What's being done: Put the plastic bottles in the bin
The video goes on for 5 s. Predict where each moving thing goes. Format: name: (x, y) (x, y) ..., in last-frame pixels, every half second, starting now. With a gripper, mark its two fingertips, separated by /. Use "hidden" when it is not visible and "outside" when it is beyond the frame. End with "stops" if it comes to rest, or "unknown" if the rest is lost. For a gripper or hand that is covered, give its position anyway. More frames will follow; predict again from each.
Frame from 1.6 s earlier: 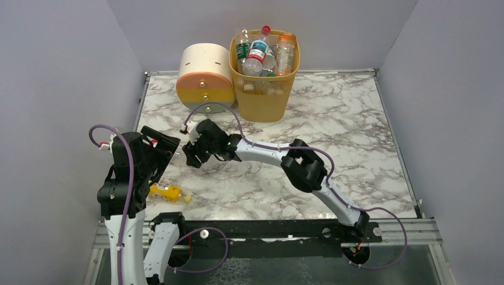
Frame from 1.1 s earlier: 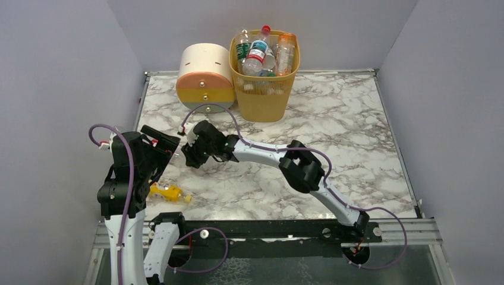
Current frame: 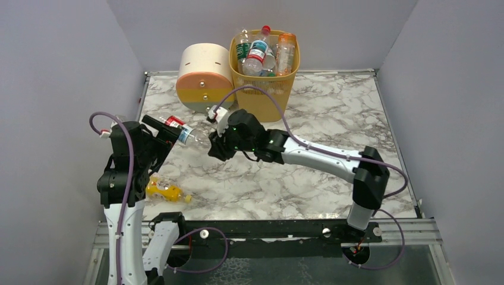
clear bottle with red and blue label: (185, 133) (207, 100) (229, 68) (278, 23) (276, 30) (276, 39) (276, 43) stops
robot's left gripper: (166, 151)/(180, 130) (163, 112)/(176, 89) (163, 96)/(175, 73) (168, 101)/(180, 79) (170, 104)/(182, 82) (170, 104)/(182, 83) (170, 104)/(182, 83) (170, 104)/(182, 83) (170, 105)/(182, 84) (170, 106)/(182, 85) (177, 126)/(189, 106)
robot's right gripper: (209, 152)/(213, 147) (232, 136)/(237, 131) (249, 99)/(256, 95) (281, 50)/(288, 49) (277, 59)/(283, 60) (275, 64)/(281, 65) (274, 67)/(280, 69) (273, 65)/(285, 68) (275, 65)/(288, 68) (280, 61)/(298, 64) (281, 92)/(300, 92)

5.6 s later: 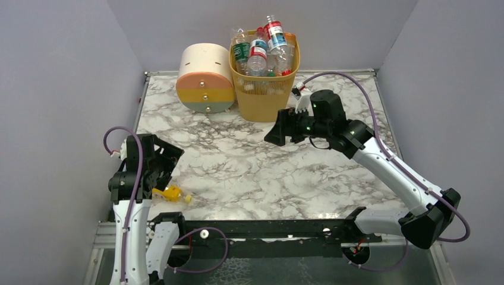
yellow juice bottle: (162, 189) (162, 189) (163, 189) (164, 188) (167, 187) (173, 184) (196, 179) (225, 173) (253, 172) (257, 169) (257, 170)
robot's left gripper: (170, 175)/(182, 152) (150, 178)/(163, 155) (135, 190)/(147, 168) (132, 193)/(143, 173) (140, 192)/(150, 173) (151, 185)/(159, 168) (181, 172)/(192, 159) (212, 160)/(225, 149) (244, 156)/(259, 149) (251, 151)/(268, 146) (250, 153)/(268, 149)
robot's right gripper: (265, 138)/(281, 132) (263, 143)/(277, 136) (262, 151)/(276, 144) (262, 153)/(276, 146) (261, 153)/(275, 146) (259, 153)/(273, 147) (260, 152)/(274, 147) (263, 154)/(278, 150) (271, 158)/(287, 154) stops

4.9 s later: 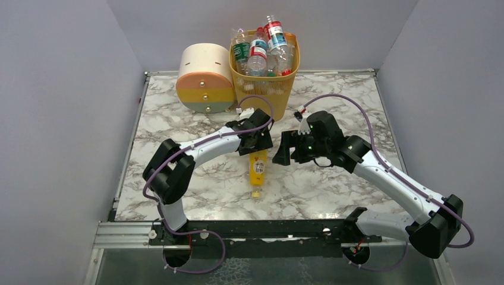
robot's left gripper: (250, 151)/(268, 147) (246, 156)/(267, 151) (243, 150)/(265, 145) (227, 162)/(248, 158) (225, 166)/(245, 164) (222, 172)/(242, 172) (218, 173)/(239, 174) (217, 172)/(237, 173) (213, 178)/(232, 178) stops
robot's right gripper: (273, 160)/(289, 156) (274, 161)/(290, 158) (273, 162)/(290, 159) (272, 162)/(290, 160) (266, 153)/(284, 152) (257, 143)/(276, 141) (253, 140)/(271, 138) (250, 137)/(270, 135) (249, 135)/(269, 132) (248, 145)/(268, 145) (247, 154)/(266, 155)

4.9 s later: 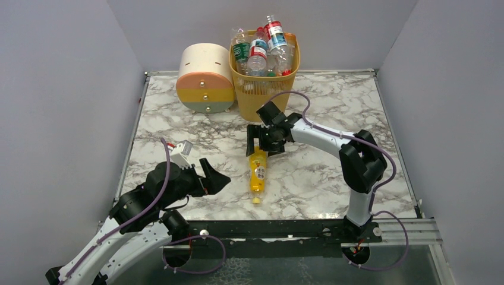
clear bottle with red and blue label: (277, 43) (277, 43) (277, 43) (277, 43) (277, 43) hidden hidden (280, 46) (287, 46) (296, 47) hidden
yellow juice bottle: (257, 172) (255, 173) (248, 160) (238, 113) (237, 73) (243, 51) (250, 30) (245, 43) (243, 51) (243, 55) (243, 56)
robot's right gripper: (247, 154)/(267, 154) (249, 156)/(262, 156) (240, 148)/(253, 147) (233, 96)/(246, 92) (232, 31)/(249, 27) (249, 10)/(268, 8) (249, 11)/(267, 8) (240, 25)/(257, 21) (236, 40)/(251, 35) (231, 45)/(255, 38) (237, 35)/(263, 28)

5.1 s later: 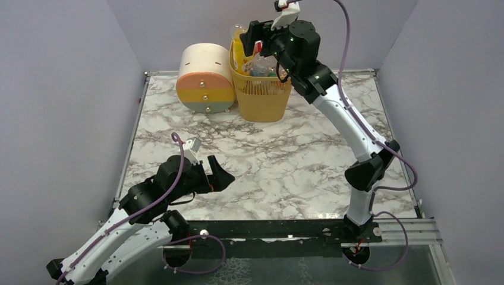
robot's left gripper: (215, 179)/(234, 178) (219, 175)/(238, 174) (216, 164)/(238, 164) (211, 158)/(234, 159) (182, 150)/(205, 147) (180, 147)/(202, 147) (181, 137)/(203, 138) (177, 132)/(198, 133) (175, 133)/(197, 134) (180, 132)/(201, 135) (180, 132)/(201, 134)
robot's right gripper: (241, 34)/(267, 28) (266, 61)/(291, 56) (286, 111)/(310, 108) (307, 128)/(330, 130) (329, 128)/(350, 136) (329, 131)/(350, 138) (328, 128)/(348, 133) (327, 127)/(348, 132) (322, 133)/(343, 134) stops

